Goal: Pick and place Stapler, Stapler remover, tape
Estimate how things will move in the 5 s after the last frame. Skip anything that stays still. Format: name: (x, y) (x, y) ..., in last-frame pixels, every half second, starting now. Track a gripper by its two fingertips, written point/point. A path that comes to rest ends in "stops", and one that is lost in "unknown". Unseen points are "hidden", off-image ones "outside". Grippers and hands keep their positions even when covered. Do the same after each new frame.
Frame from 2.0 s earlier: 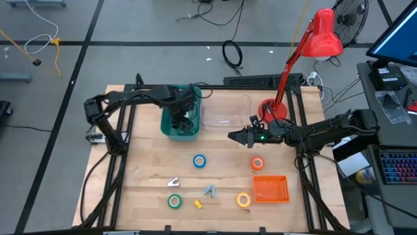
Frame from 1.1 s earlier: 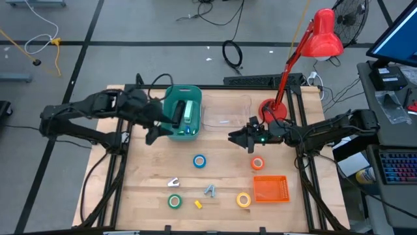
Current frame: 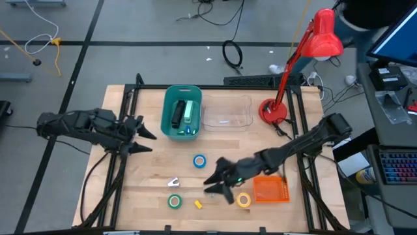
robot's left gripper: (157, 139)/(153, 150) (149, 140)/(144, 152) stops
robot's right gripper: (204, 191)/(204, 185) (194, 207)/(195, 202) (196, 214)/(198, 210) (190, 211)/(192, 207) (192, 211)/(193, 208) (195, 210)/(196, 208) (194, 211)/(195, 210) (194, 209)/(195, 208) (192, 210)/(196, 205) (194, 215)/(198, 210) (194, 212)/(199, 207)

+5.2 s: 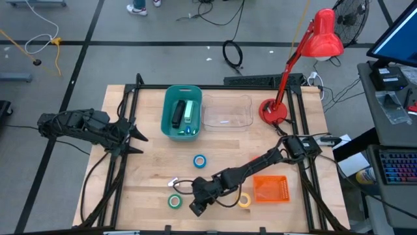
robot's right gripper: (195, 209)/(200, 204) (195, 207)/(200, 202) (194, 206)/(199, 201) (196, 207)/(201, 202) (198, 204)/(202, 199) (199, 202)/(204, 198) (200, 198)/(205, 194) (201, 196)/(205, 193) (202, 195)/(205, 194) (197, 195)/(200, 194) (185, 180)/(187, 179)

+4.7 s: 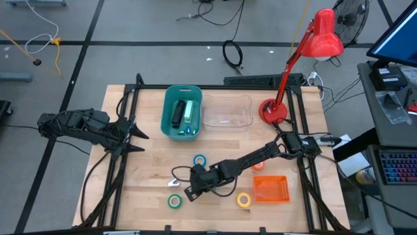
small yellow stapler: hidden hidden (171, 138) (171, 137) (171, 136) (171, 135) (171, 135) (171, 135) (171, 134) (175, 127) (179, 120)
robot's left gripper: (149, 139)/(145, 150) (153, 137)/(148, 148) (168, 139)/(166, 150) (174, 133)/(173, 144) (175, 130)/(175, 140) (177, 130)/(176, 139) (177, 134)/(176, 137) (177, 135)/(176, 138) (176, 136)/(176, 139) (179, 129)/(180, 132) (183, 122)/(184, 124)
robot's right gripper: (192, 191)/(194, 190) (179, 168)/(181, 167) (170, 136)/(172, 134) (169, 133)/(170, 131) (169, 133)/(169, 131) (168, 133)/(169, 131) (168, 132)/(169, 130) (168, 133)/(169, 130) (167, 127)/(169, 119) (185, 122)/(188, 114) (205, 133)/(208, 125)

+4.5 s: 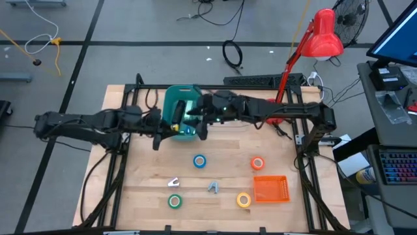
small yellow stapler: (175, 127) (179, 120) (184, 112) (187, 106) (187, 101) (187, 101) (187, 100) hidden hidden hidden (188, 134)
robot's left gripper: (179, 129)/(180, 132) (183, 122)/(184, 124) (190, 116)/(190, 117) (191, 109)/(191, 109) (190, 104)/(190, 104) (190, 105)/(190, 105) (189, 103)/(190, 103) (190, 112)/(191, 112) (186, 114)/(188, 116) (190, 123)/(192, 125) (189, 124)/(191, 127)
robot's right gripper: (185, 122)/(188, 114) (205, 133)/(208, 125) (227, 130)/(230, 123) (250, 131)/(249, 126) (260, 141)/(255, 135) (264, 131)/(260, 125) (262, 129)/(260, 124) stops

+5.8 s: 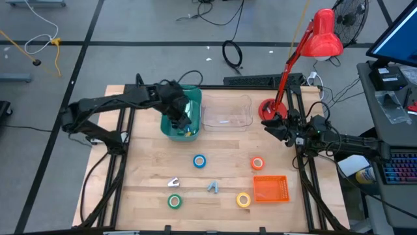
pale lilac staple remover: (173, 183) (173, 183) (173, 183) (173, 183) (173, 183) (173, 183) (173, 183) hidden hidden hidden (201, 176)
robot's left gripper: (189, 120)/(191, 123) (181, 133)/(183, 137) (169, 157)/(170, 162) (171, 168)/(172, 173) (172, 172)/(174, 180) (172, 174)/(174, 183) (172, 173)/(175, 182) (172, 174)/(176, 182) (173, 178)/(173, 179) (177, 186)/(177, 187) (203, 170)/(204, 172)
robot's right gripper: (264, 128)/(261, 123) (265, 127)/(261, 122) (265, 127)/(261, 122) (264, 127)/(261, 122) (264, 127)/(261, 122) (264, 128)/(261, 122) (264, 128)/(261, 122) (264, 128)/(261, 122) (264, 128)/(261, 123) (264, 128)/(261, 123) (269, 137)/(263, 132)

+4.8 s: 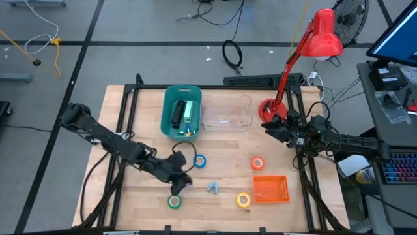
pale lilac staple remover: (188, 185) (227, 158) (251, 135) (252, 133) (252, 134) (252, 131) (253, 132) stops
robot's left gripper: (192, 180)/(192, 181) (229, 151)/(230, 153) (251, 129)/(252, 130) (251, 127)/(252, 128) (251, 128)/(252, 128) (252, 125)/(253, 126) (253, 125)/(254, 126) stops
robot's right gripper: (265, 130)/(261, 125) (269, 151)/(262, 145) (266, 149)/(260, 142) (259, 142)/(257, 136) (260, 140)/(258, 133) (259, 138)/(257, 131) (260, 137)/(258, 131) (259, 136)/(258, 130) stops

